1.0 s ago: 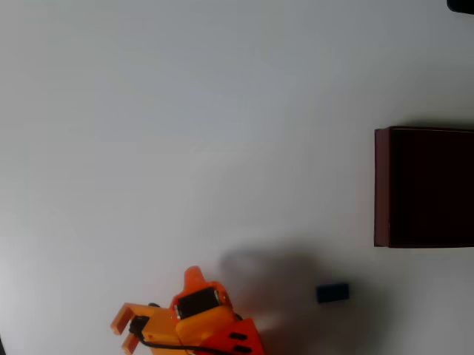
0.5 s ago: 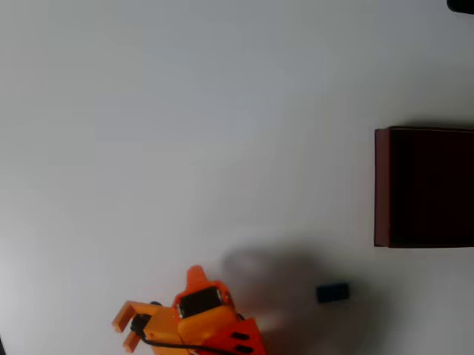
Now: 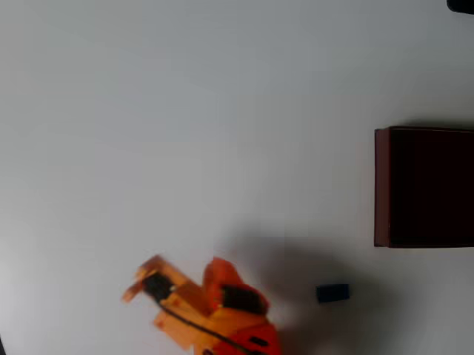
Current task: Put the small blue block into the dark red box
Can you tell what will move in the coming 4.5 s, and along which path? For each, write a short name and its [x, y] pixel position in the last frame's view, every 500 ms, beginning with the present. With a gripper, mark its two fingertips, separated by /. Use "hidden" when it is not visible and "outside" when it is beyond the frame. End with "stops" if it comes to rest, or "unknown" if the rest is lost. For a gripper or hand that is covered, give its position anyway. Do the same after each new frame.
small blue block: [333, 293] [333, 293] [333, 293] hidden hidden hidden [333, 289] [363, 298] hidden hidden
orange robot gripper: [216, 258]/[215, 266] [288, 289]/[262, 278] [308, 312]/[289, 281] [330, 309]/[319, 274] [331, 309]/[323, 277] [333, 309]/[328, 280] [335, 300]/[332, 281] [366, 307]/[360, 290] [399, 255]/[387, 244] [433, 203]/[414, 199]

